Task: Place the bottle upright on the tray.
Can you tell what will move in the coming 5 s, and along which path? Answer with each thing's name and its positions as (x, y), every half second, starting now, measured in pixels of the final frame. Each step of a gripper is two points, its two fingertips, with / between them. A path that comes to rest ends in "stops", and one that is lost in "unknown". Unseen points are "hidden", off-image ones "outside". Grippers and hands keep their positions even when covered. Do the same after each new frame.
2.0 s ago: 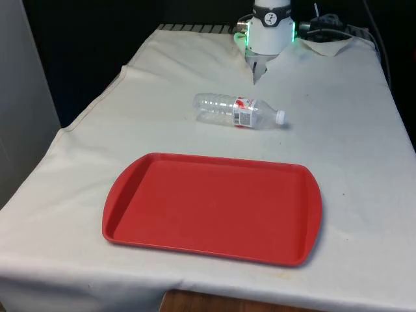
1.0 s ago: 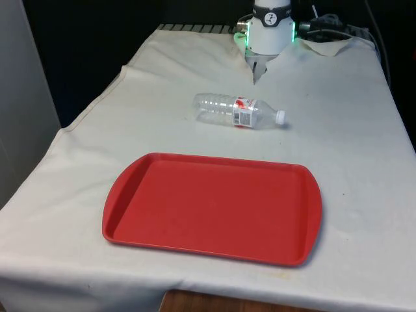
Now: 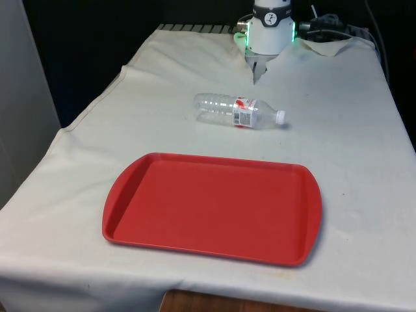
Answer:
black two-finger gripper: outside outside (224, 10)/(269, 13) (225, 18)/(269, 20) (227, 26)/(270, 28) (229, 37)/(271, 38) (228, 44)/(268, 44) (226, 45)/(266, 45) (223, 51)/(260, 49) (220, 57)/(256, 53) (219, 60)/(253, 55)

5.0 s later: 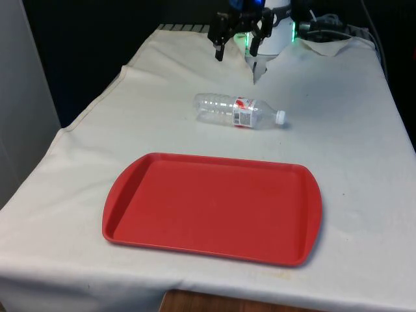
black two-finger gripper: (219, 60)/(253, 55) (218, 63)/(250, 58) (218, 66)/(247, 61) (220, 71)/(248, 64) (221, 76)/(248, 68) (222, 80)/(247, 71) (223, 85)/(247, 76) (225, 91)/(248, 82) (227, 97)/(249, 87) (230, 100)/(249, 89) (231, 104)/(247, 92)

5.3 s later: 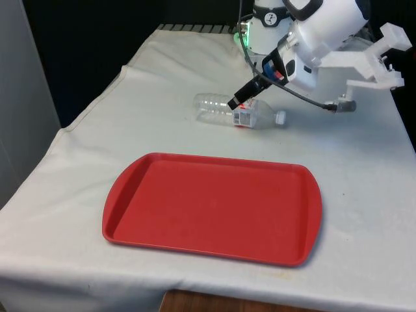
clear plastic bottle: (237, 111) (237, 111) (237, 111) (237, 111) (235, 109) (234, 105) (234, 99) (233, 92) (233, 84) (233, 77) (234, 71)
black two-finger gripper: (231, 107)/(246, 94) (231, 109)/(243, 96) (230, 112)/(241, 97) (231, 115)/(241, 99) (232, 113)/(240, 100) (232, 108)/(240, 97) (232, 102)/(240, 91) (231, 95)/(241, 84) (231, 87)/(242, 77) (231, 79)/(244, 70) (231, 72)/(246, 64)

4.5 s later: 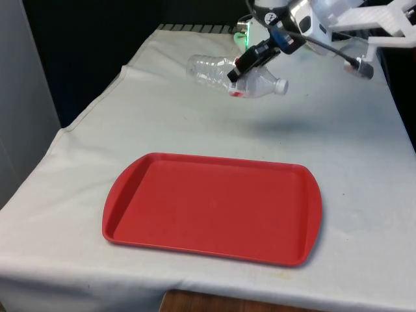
clear plastic bottle: (233, 77) (234, 71) (235, 69) (235, 67) (237, 67) (240, 69) (242, 70) (245, 72) (247, 73) (249, 74) (252, 75)
black two-finger gripper: (231, 79)/(244, 70) (231, 72)/(246, 64) (231, 69)/(248, 63) (231, 66)/(249, 61) (232, 67)/(252, 63) (233, 68)/(254, 65) (234, 69)/(257, 67) (236, 70)/(260, 70) (237, 71)/(262, 72) (238, 73)/(263, 75) (241, 74)/(265, 78)

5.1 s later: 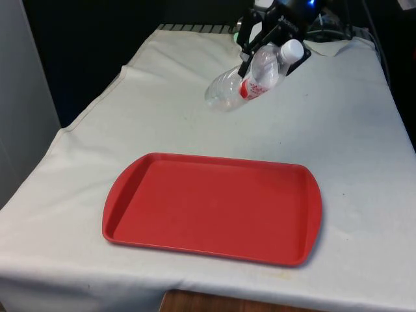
clear plastic bottle: (252, 75) (255, 77) (251, 77) (237, 77) (224, 79) (212, 83) (200, 88) (191, 90) (184, 92) (183, 102) (183, 109)
black two-finger gripper: (241, 74)/(266, 79) (243, 74)/(268, 81) (239, 74)/(264, 84) (226, 74)/(250, 85) (212, 76)/(237, 87) (200, 81)/(225, 92) (188, 86)/(213, 97) (177, 89)/(203, 101) (171, 91)/(196, 103) (169, 101)/(194, 112) (168, 108)/(193, 118)

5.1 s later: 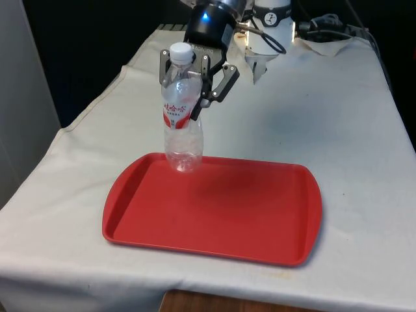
clear plastic bottle: (183, 111) (182, 120) (183, 133) (187, 144) (198, 148) (204, 154) (204, 159) (203, 161) (200, 167) (197, 173) (197, 175)
black two-finger gripper: (168, 109)/(193, 119) (168, 118)/(192, 128) (169, 129)/(194, 140) (173, 140)/(198, 151) (183, 144)/(208, 155) (189, 150)/(215, 160) (189, 155)/(215, 164) (187, 157)/(212, 167) (184, 162)/(210, 172) (182, 169)/(207, 179) (182, 170)/(207, 180)

